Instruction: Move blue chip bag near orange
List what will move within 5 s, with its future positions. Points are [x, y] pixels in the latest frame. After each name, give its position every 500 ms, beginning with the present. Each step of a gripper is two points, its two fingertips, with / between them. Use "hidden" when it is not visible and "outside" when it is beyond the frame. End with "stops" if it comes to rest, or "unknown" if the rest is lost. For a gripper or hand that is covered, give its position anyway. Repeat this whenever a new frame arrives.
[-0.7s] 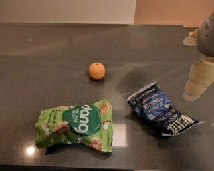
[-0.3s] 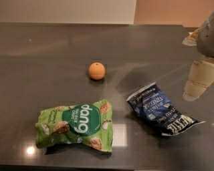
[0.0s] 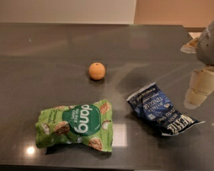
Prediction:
blue chip bag: [161, 111] [161, 111] [161, 111] [161, 111] [161, 111] [160, 111] [160, 110] [155, 92] [150, 74] [138, 67] [128, 63]
robot gripper: [182, 50]/[189, 107] [179, 65]/[190, 125] [178, 78]/[190, 140] [176, 87]/[186, 148] [174, 94]/[181, 146] [172, 102]/[175, 139] [169, 109]/[169, 132] [164, 93]/[163, 113] [158, 76]/[157, 93] [146, 67]/[144, 83] [135, 63]/[132, 78]

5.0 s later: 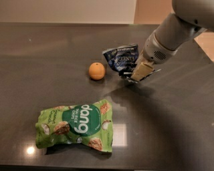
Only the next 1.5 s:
blue chip bag: [128, 63] [125, 63] [123, 62] [122, 62]
robot gripper: [135, 63]/[132, 78] [133, 64]/[129, 78] [130, 64]/[126, 78] [128, 64]/[124, 78]

